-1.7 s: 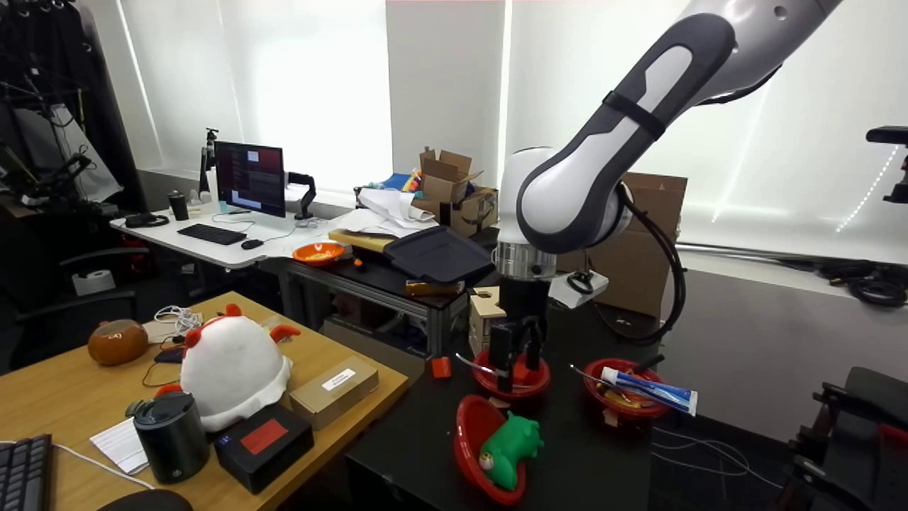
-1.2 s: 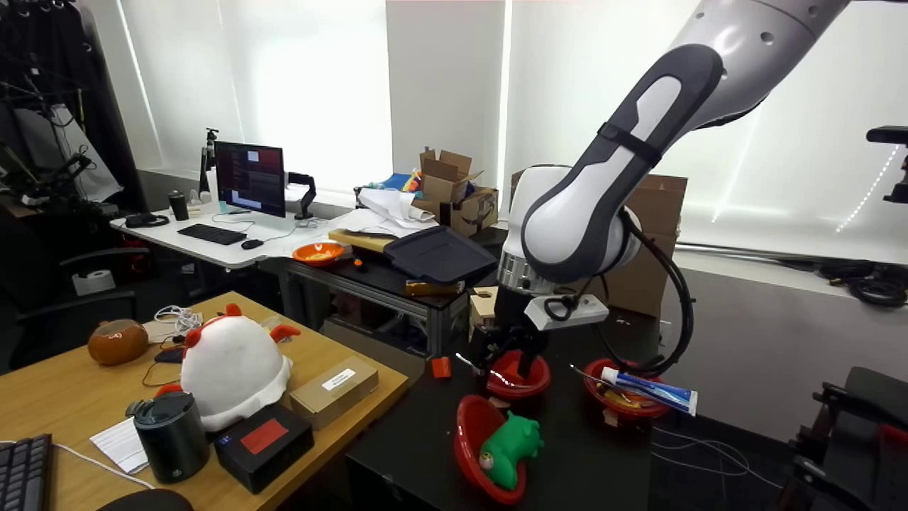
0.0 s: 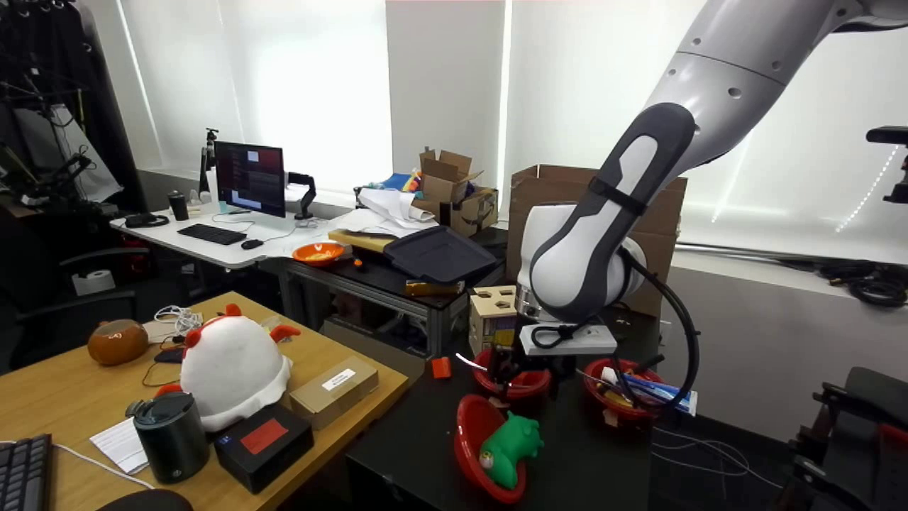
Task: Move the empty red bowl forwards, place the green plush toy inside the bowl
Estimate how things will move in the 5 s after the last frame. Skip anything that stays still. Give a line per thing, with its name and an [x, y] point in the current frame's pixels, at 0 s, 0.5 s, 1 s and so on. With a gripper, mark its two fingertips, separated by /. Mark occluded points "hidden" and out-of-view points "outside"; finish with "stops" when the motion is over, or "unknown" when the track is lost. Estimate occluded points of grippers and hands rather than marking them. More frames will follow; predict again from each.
green plush toy: [509, 449] [509, 447] [509, 446] [509, 446] [509, 447] [507, 448] [504, 448] [509, 446] [516, 438] [521, 430] [515, 427]
gripper: [549, 395]/[504, 397] [577, 417]/[529, 423] [580, 413]/[532, 418] [573, 414]/[526, 419] [560, 423]/[516, 430] [542, 427]/[500, 433] [528, 431]/[506, 435] [519, 429]/[514, 430] [528, 418]/[524, 419] [528, 403]/[524, 404] [529, 395]/[525, 396]

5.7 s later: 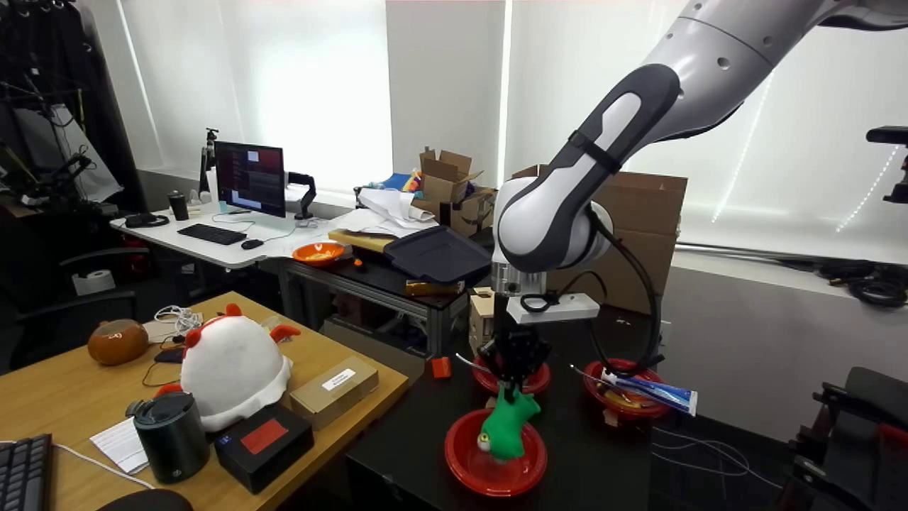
green plush toy: [508, 423] [500, 424] [494, 444] stops
gripper: [515, 398]/[510, 399] [508, 400]/[503, 401] [502, 421]/[498, 422] [500, 426]/[494, 427] [512, 396]/[483, 402] [515, 377]/[475, 385] [561, 345]/[523, 362] [589, 294]/[556, 318] [590, 253]/[557, 275] [565, 221]/[529, 238] [512, 191]/[471, 202]

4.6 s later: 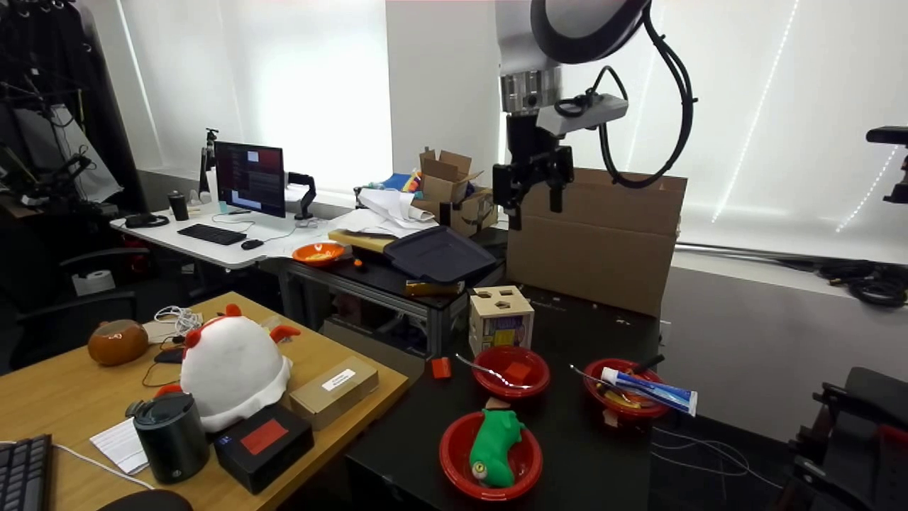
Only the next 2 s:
gripper: [553, 212]/[516, 228] [508, 189]/[466, 200] [509, 179]/[465, 188] [536, 163]/[493, 175] [543, 159]/[502, 171]

